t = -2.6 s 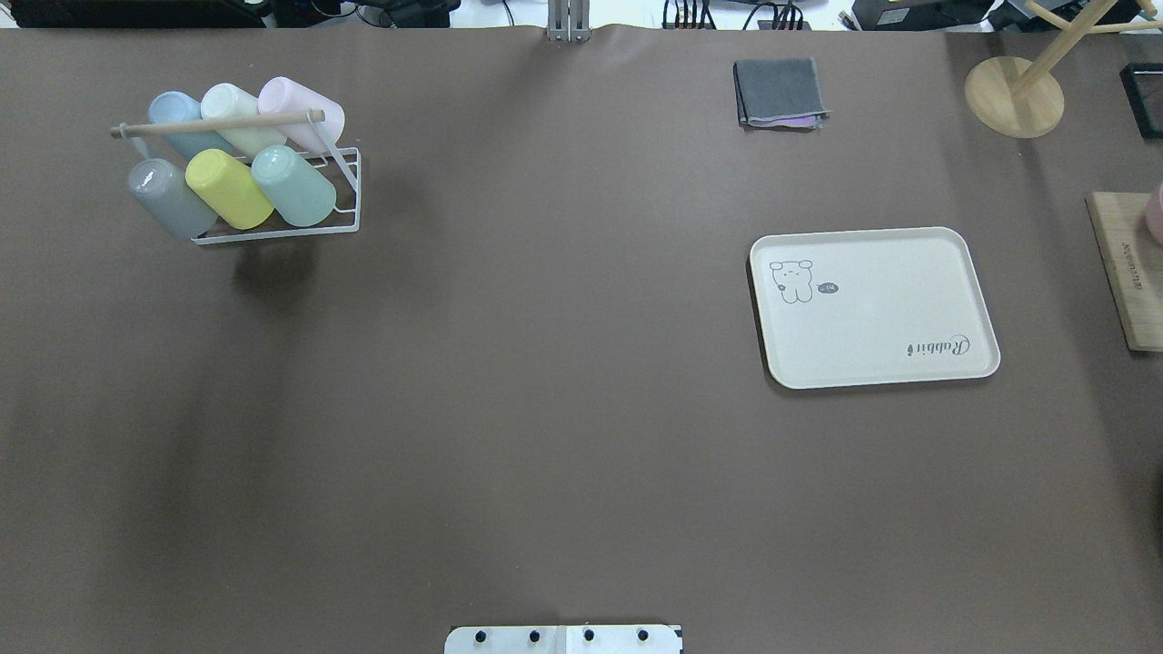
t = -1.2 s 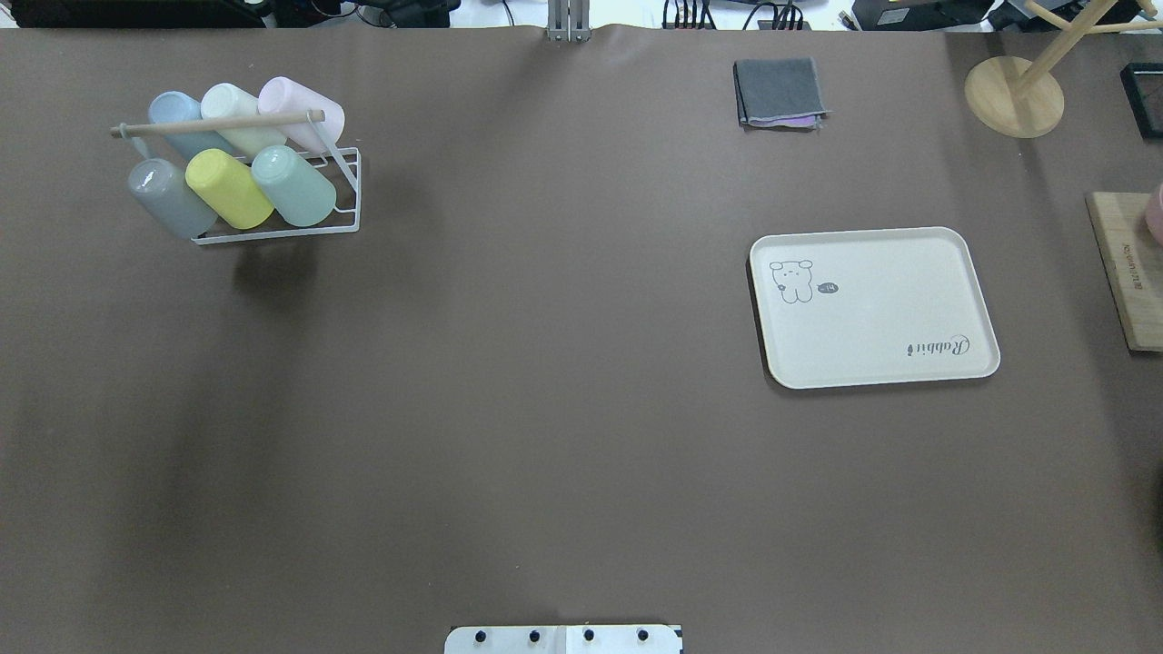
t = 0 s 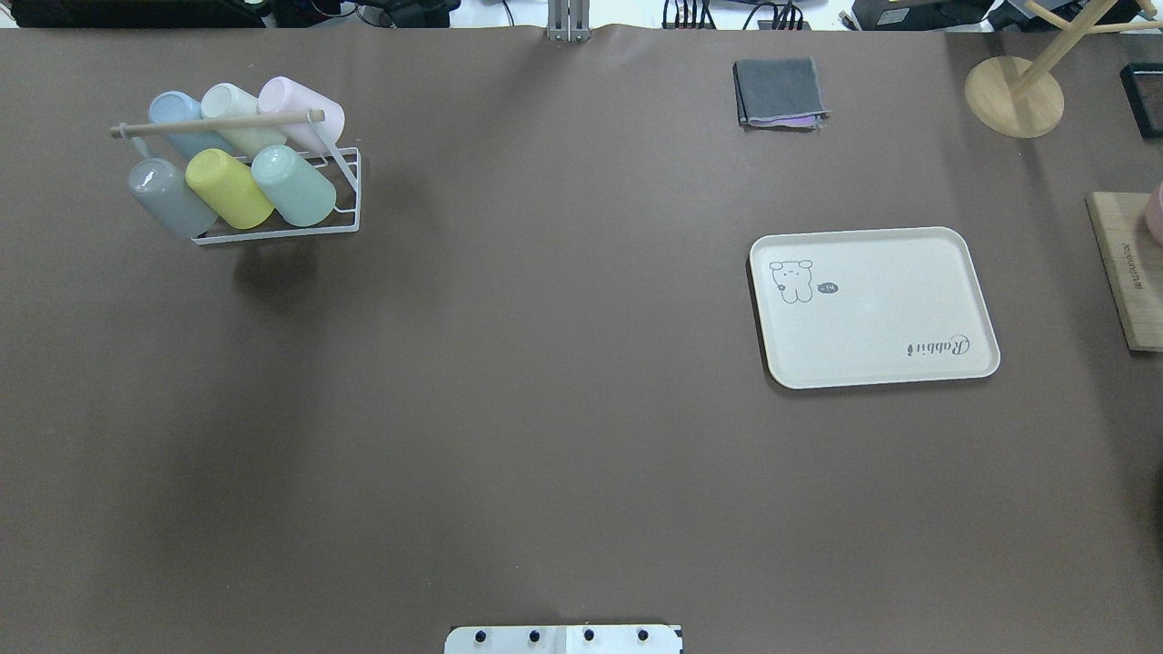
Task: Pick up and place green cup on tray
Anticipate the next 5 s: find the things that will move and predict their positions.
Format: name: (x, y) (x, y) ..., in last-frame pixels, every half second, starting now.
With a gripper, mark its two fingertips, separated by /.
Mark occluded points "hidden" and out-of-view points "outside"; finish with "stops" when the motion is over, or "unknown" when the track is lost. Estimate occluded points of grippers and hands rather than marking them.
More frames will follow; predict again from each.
robot's left gripper: outside outside outside outside/(13, 210) (144, 231)/(220, 297) (239, 251)/(268, 340) (301, 251)/(284, 334) (327, 226)/(276, 286) (331, 221)/(273, 269) (342, 221)/(279, 259) (356, 210)/(290, 238)
robot's right gripper: outside outside (1052, 270)/(1112, 272) (971, 268)/(1025, 271) (952, 274)/(1001, 276) (961, 284)/(1000, 285) (966, 288)/(999, 289) (964, 286)/(990, 287) (963, 286)/(986, 287) (963, 288)/(983, 289) (969, 287)/(971, 287)

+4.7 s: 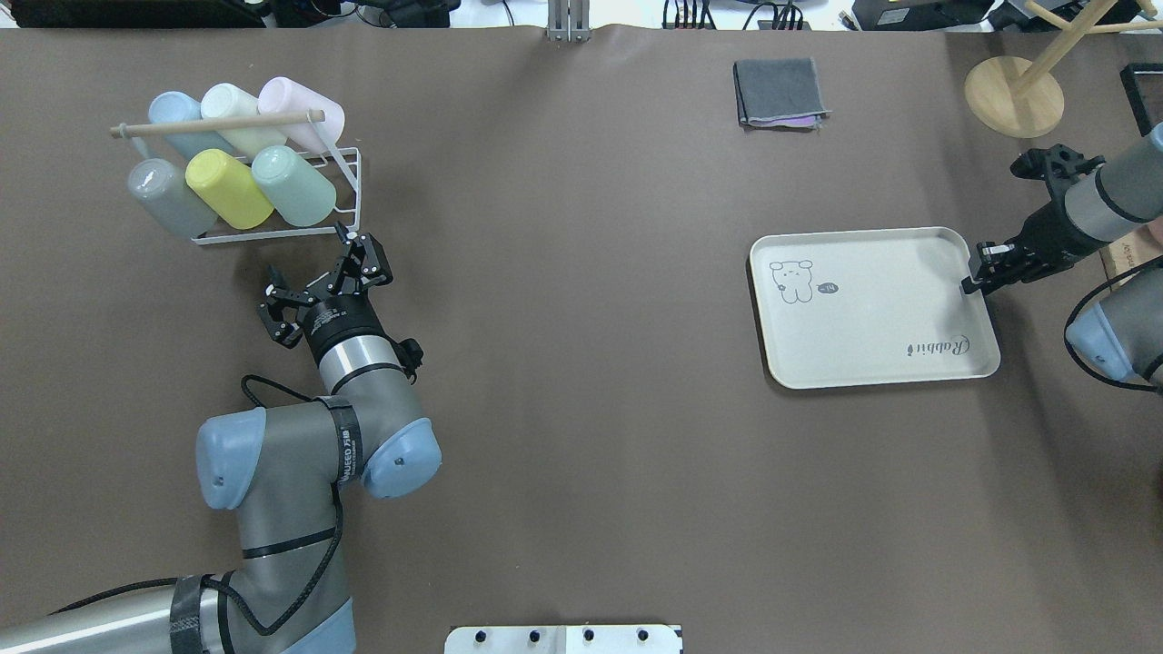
green cup: (293, 185) (293, 185) (292, 185) (291, 184) (291, 182) (291, 175) (291, 167) (291, 178) (288, 176) (280, 173) (277, 165)
white rabbit-print tray: (874, 307) (866, 302) (796, 281) (719, 257) (647, 244) (603, 281) (559, 319) stops
robot's left gripper: (350, 219)/(286, 253) (351, 204)/(285, 231) (337, 190)/(271, 216) (327, 184)/(261, 210) (324, 182)/(260, 206) (312, 174)/(276, 186) (313, 171)/(283, 180) (332, 173)/(264, 194) (326, 166)/(259, 187) (311, 157)/(261, 172) (308, 148)/(258, 164)
robot's right gripper: (967, 288)/(978, 289) (965, 284)/(968, 284) (934, 258)/(936, 258) (848, 226)/(850, 226) (729, 249)/(732, 250) (674, 288)/(677, 288) (670, 293)/(673, 293) (666, 293)/(669, 293) (662, 292)/(665, 292) (664, 295)/(675, 295) (679, 271)/(737, 271)

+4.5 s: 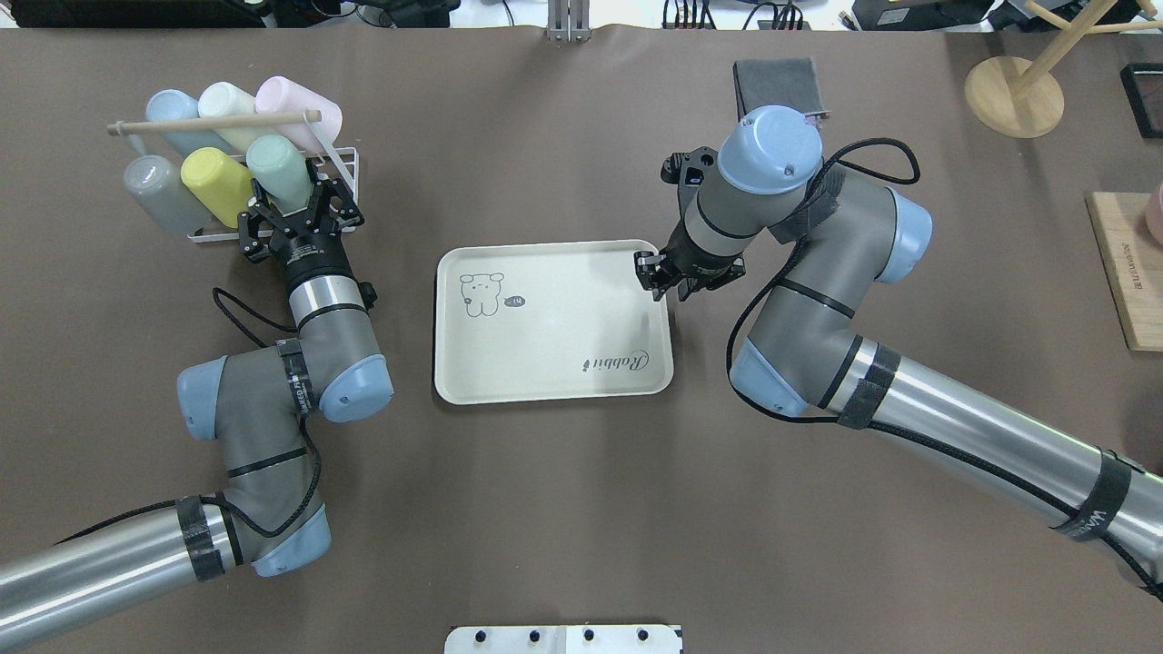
green cup: (280, 173) (277, 165) (274, 158) (271, 156) (259, 163) (239, 162) (219, 146) (282, 108) (393, 106) (511, 109) (555, 166)
robot's left gripper: (311, 156)/(261, 172) (307, 148)/(257, 163) (308, 141)/(257, 155) (305, 142)/(251, 154) (300, 151)/(245, 161) (277, 147)/(217, 156) (256, 131)/(194, 138) (327, 91)/(271, 101) (477, 10)/(425, 31) (531, 77)/(516, 124) (573, 141)/(592, 193)
robot's right gripper: (662, 295)/(677, 295) (682, 269)/(741, 269) (846, 197)/(909, 190) (1073, 220)/(1146, 209) outside outside outside outside outside stops

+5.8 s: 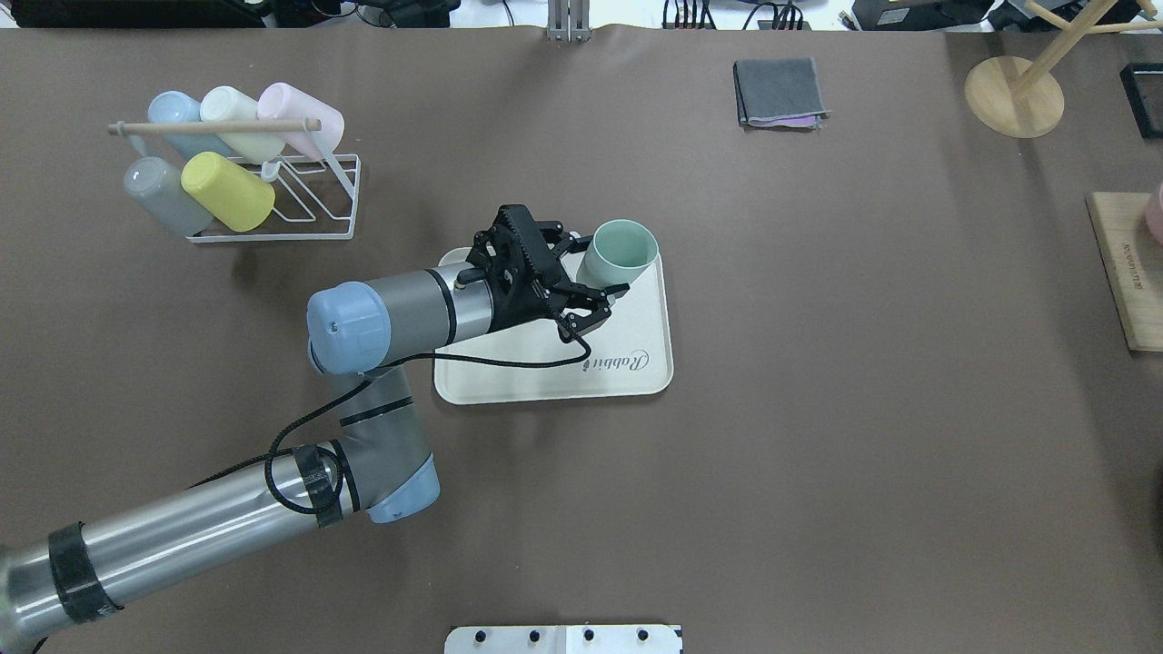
green cup: (616, 256) (612, 278) (607, 300) (596, 304) (581, 292) (577, 287) (565, 294) (547, 306) stops
robot's left gripper: (608, 240)/(632, 285) (597, 290)/(619, 332) (597, 300)/(619, 342) (592, 296)/(614, 337) (572, 280)/(594, 321) (570, 277)/(592, 317) (556, 278)/(579, 322) (535, 276)/(563, 334) (524, 271)/(554, 331) (531, 230)/(567, 296) (554, 101)/(613, 166)

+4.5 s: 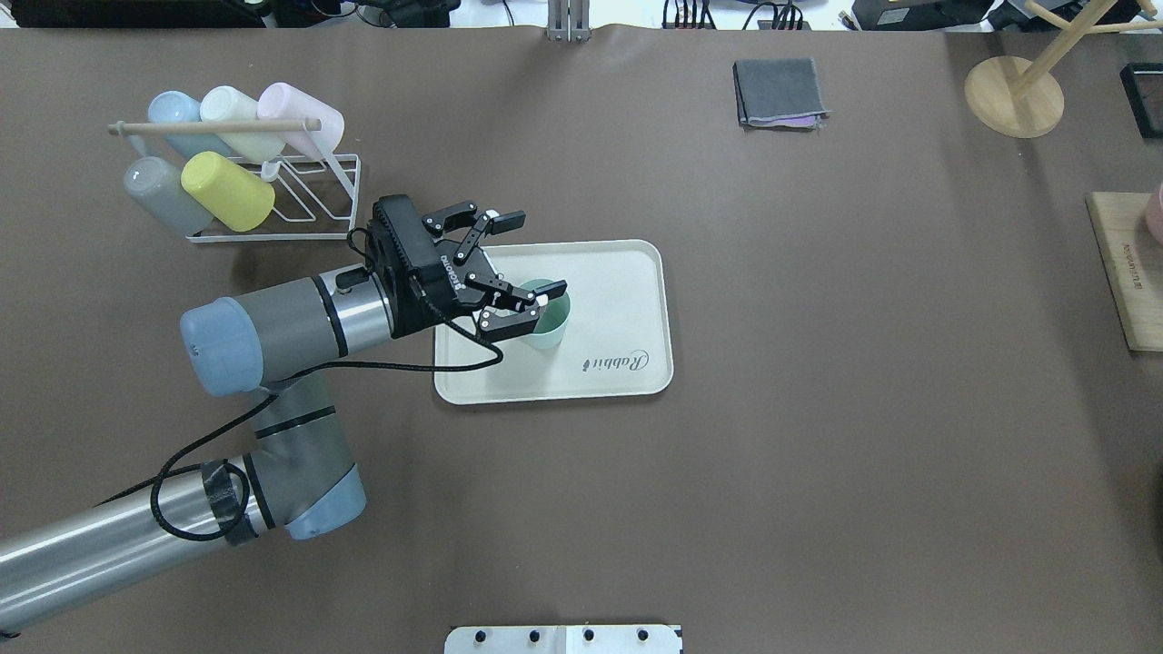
robot's left gripper: (534, 225)/(570, 292) (551, 95)/(610, 159) outside/(440, 2) outside outside outside outside outside outside stops

